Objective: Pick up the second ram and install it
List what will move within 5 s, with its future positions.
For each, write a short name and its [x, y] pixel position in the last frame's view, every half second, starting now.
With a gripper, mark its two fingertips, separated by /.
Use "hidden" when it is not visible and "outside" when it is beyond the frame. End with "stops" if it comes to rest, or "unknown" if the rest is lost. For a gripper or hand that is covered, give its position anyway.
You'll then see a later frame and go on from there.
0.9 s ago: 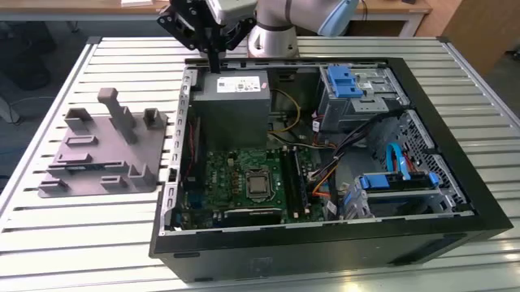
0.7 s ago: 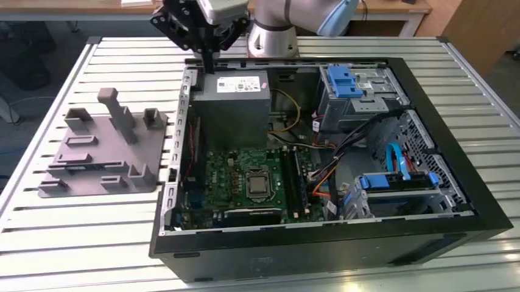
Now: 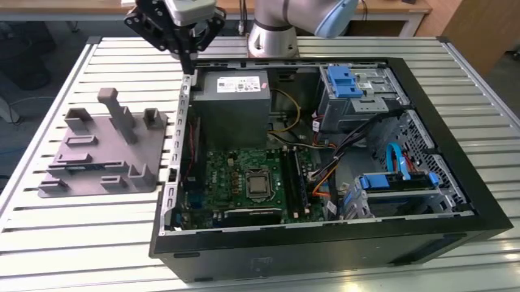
gripper: [192, 73]/[192, 73] [178, 74]/[178, 74] [175, 74]/[175, 74] [175, 74]/[175, 74] [170, 74]/[170, 74] [155, 75]/[155, 75] [140, 75]/[140, 75] [125, 76]/[125, 76] [112, 77]/[112, 77] [99, 78]/[99, 78] [89, 79]/[89, 79]

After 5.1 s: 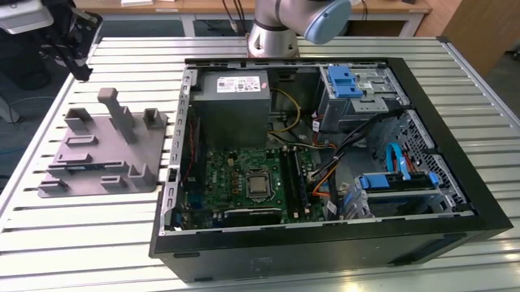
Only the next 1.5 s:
gripper: [88, 79]/[87, 79] [80, 79]/[80, 79] [71, 80]/[71, 80] [64, 81]/[64, 81]

